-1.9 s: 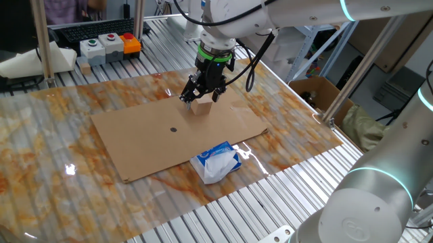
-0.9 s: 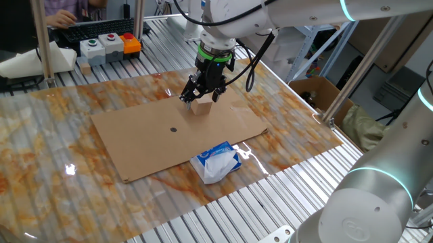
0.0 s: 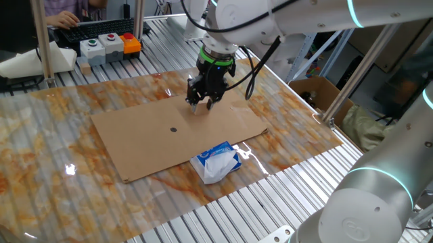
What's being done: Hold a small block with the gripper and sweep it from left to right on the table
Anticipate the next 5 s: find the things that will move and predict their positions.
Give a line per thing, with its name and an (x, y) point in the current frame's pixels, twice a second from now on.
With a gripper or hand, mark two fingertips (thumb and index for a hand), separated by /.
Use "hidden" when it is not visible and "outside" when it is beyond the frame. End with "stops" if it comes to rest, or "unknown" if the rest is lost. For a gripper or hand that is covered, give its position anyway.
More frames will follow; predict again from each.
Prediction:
gripper: (191, 110)/(209, 108) (198, 110)/(202, 111) (203, 110)/(203, 110) (202, 102)/(202, 102) (201, 94)/(201, 94) (201, 90)/(201, 90) (200, 85)/(200, 85) (202, 90)/(202, 90) (205, 94)/(205, 94) stops

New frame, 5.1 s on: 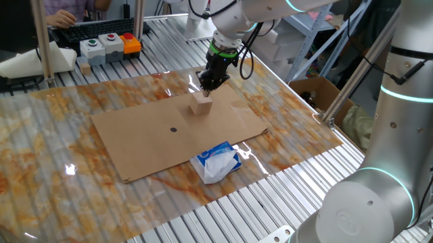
gripper: (205, 96)/(205, 96) (205, 96)/(205, 96) (205, 96)/(205, 96) (205, 96)/(205, 96) (205, 95)/(205, 95) (202, 96)/(210, 95) (198, 96)/(212, 94) (198, 96)/(212, 94) stops

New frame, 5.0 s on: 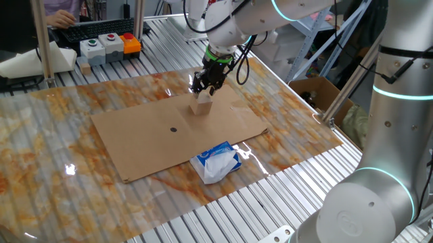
small wooden block: (201, 103) (201, 103) (201, 103) (201, 103) (200, 103) (200, 104) (199, 105) (199, 105) (196, 106) (194, 107) (193, 108)
gripper: (196, 97)/(209, 95) (194, 97)/(208, 95) (194, 98)/(207, 95) (192, 99)/(206, 97) (193, 99)/(206, 98) (191, 101)/(205, 99) (191, 102)/(204, 100) (191, 102)/(204, 100) (190, 102)/(203, 100) (187, 103)/(200, 101) (185, 105)/(198, 103)

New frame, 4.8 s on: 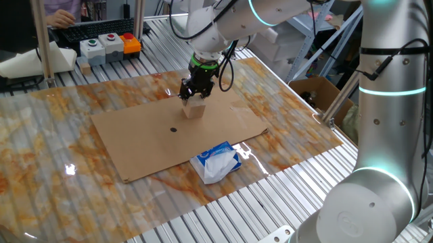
small wooden block: (194, 107) (191, 108) (187, 110) (181, 113) (175, 116) (168, 120) (163, 123) (158, 126) (153, 129) (151, 132) (151, 132)
human hand: (75, 19)/(74, 24) (75, 19)/(74, 24) (74, 18)/(74, 23) (74, 18)/(74, 23) (74, 18)/(74, 23) (74, 18)/(74, 23) (74, 18)/(74, 23) (74, 18)/(74, 23) (74, 18)/(74, 23) (90, 15)/(92, 20) (112, 14)/(117, 19)
gripper: (185, 104)/(198, 103) (183, 105)/(197, 103) (179, 107)/(192, 105) (173, 109)/(187, 108) (167, 112)/(182, 111) (162, 115)/(177, 114) (156, 118)/(172, 118) (150, 121)/(166, 121) (145, 124)/(162, 125) (142, 127)/(159, 128) (143, 127)/(159, 128)

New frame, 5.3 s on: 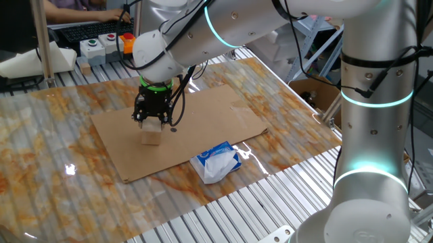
human hand: (124, 15)/(129, 20) (124, 16)/(129, 21) (122, 16)/(127, 21) (121, 16)/(126, 21) (120, 15)/(126, 20) (120, 15)/(125, 20) (119, 15)/(123, 20) stops

